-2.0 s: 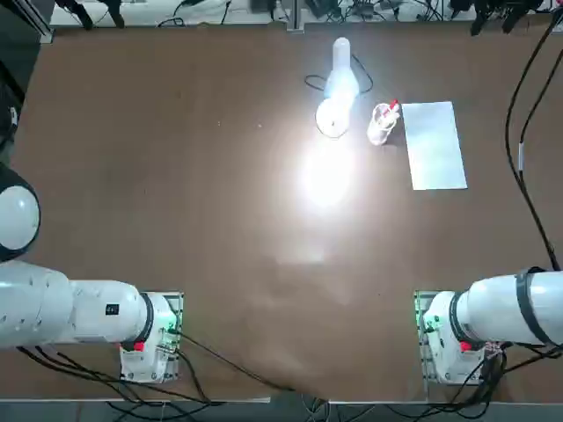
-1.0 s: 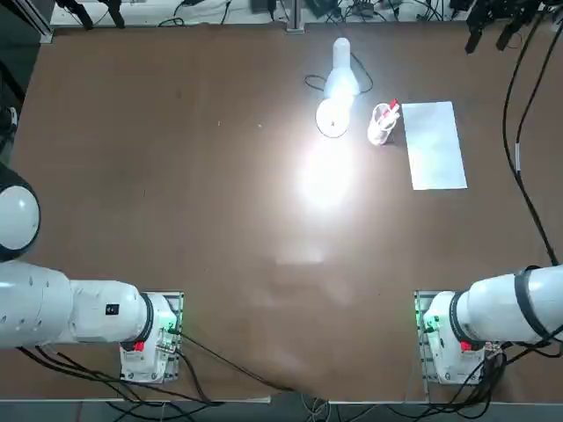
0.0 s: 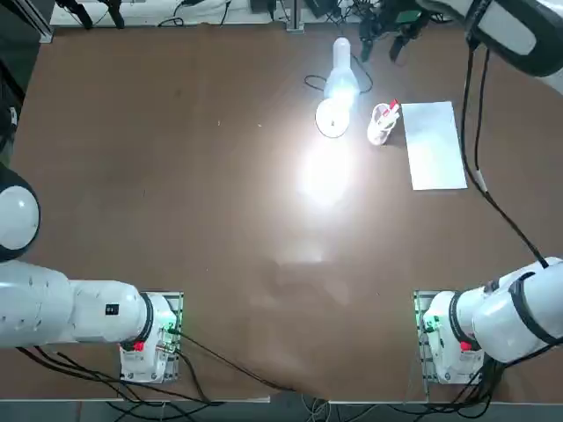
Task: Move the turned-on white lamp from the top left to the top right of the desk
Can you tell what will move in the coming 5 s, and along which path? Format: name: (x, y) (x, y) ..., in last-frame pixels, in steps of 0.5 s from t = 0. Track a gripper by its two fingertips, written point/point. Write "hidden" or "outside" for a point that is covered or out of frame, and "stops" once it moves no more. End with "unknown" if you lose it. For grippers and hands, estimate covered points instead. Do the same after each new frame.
white desk lamp: (338, 90) (338, 90) (338, 90) (338, 90) (338, 90) (339, 87) (368, 78) (424, 66) (480, 54) (505, 48) (497, 50)
right gripper: (364, 61)/(393, 61) (352, 60)/(380, 60) (339, 59)/(367, 60) (330, 58)/(356, 60) (332, 60)/(352, 61) (335, 55)/(352, 56) (368, 41)/(384, 44) (430, 27)/(446, 32) (492, 12)/(507, 19) (517, 6)/(533, 14) (507, 9)/(523, 17)

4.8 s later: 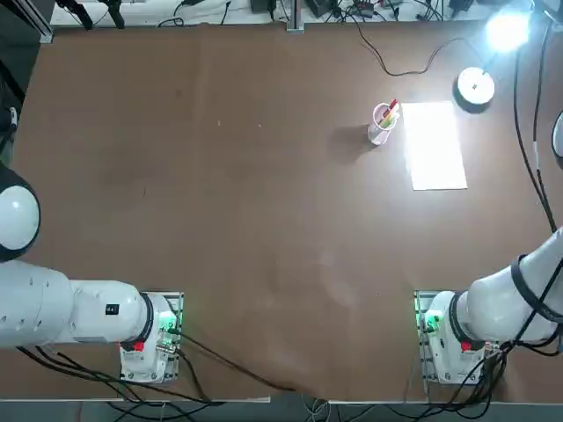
white desk lamp: (501, 48) (494, 52) (493, 53) (491, 54) (490, 55) stops
right gripper: (512, 6)/(528, 14) (502, 12)/(518, 20) (501, 13)/(516, 21) (499, 16)/(515, 23) (497, 19)/(514, 26) (492, 20)/(515, 29) (490, 19)/(518, 30) outside outside (526, 28)/(557, 25) (498, 33)/(529, 30)

